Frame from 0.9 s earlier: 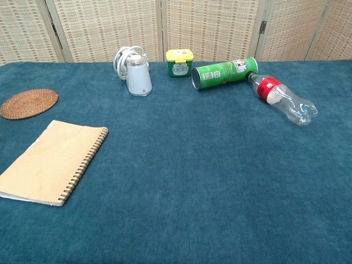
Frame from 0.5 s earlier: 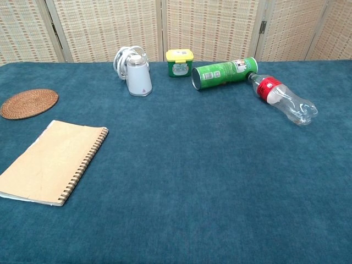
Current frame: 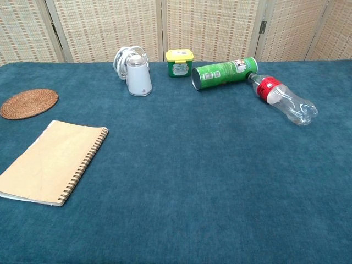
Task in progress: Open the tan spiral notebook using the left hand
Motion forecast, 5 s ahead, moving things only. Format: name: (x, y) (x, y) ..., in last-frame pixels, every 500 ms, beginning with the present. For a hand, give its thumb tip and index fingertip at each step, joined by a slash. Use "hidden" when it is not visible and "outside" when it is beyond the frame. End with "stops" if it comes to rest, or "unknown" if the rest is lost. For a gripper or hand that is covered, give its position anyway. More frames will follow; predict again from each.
tan spiral notebook: (53, 162) (53, 162) (53, 162) (53, 162) (61, 161) (78, 158) (97, 152) (116, 148) (124, 147) (91, 150) (66, 155)
left robot hand: outside outside (0, 167)/(17, 122) (4, 165)/(36, 116) (25, 166)/(54, 117) (41, 164)/(66, 122) (61, 157)/(80, 118) (83, 147)/(100, 115) (103, 133)/(124, 117) (73, 120)/(86, 124) (67, 116)/(75, 131)

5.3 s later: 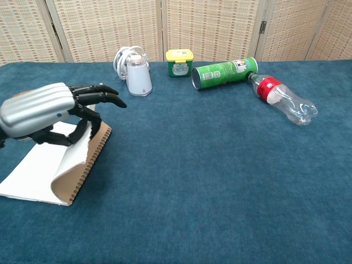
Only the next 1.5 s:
tan spiral notebook: (58, 160) (77, 159) (87, 164) (87, 164)
left robot hand: (85, 122)/(92, 136) (130, 139)/(148, 134) (109, 111)/(106, 85) (18, 85)/(7, 67)

